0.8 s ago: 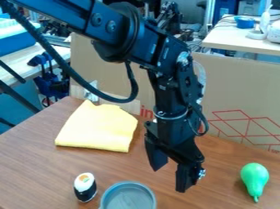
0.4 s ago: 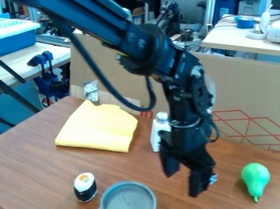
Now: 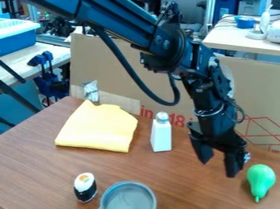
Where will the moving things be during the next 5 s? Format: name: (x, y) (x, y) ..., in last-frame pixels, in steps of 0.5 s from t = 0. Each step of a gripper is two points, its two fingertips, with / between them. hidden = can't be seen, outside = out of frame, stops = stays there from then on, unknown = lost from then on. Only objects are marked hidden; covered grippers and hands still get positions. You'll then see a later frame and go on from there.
green toy pear: (261, 181) (261, 181) (261, 180) (260, 180) (260, 180) (261, 180) (244, 173) (215, 163) (192, 163) (171, 165) (161, 167)
black robot gripper: (205, 163)/(231, 176) (222, 165)/(252, 173) (230, 169)/(261, 177) (236, 175)/(267, 182) (241, 182)/(272, 189) (245, 185)/(272, 194) (228, 177)/(255, 188) (201, 165)/(226, 179) (178, 165)/(201, 179) (158, 168)/(179, 180) (146, 170)/(167, 182)

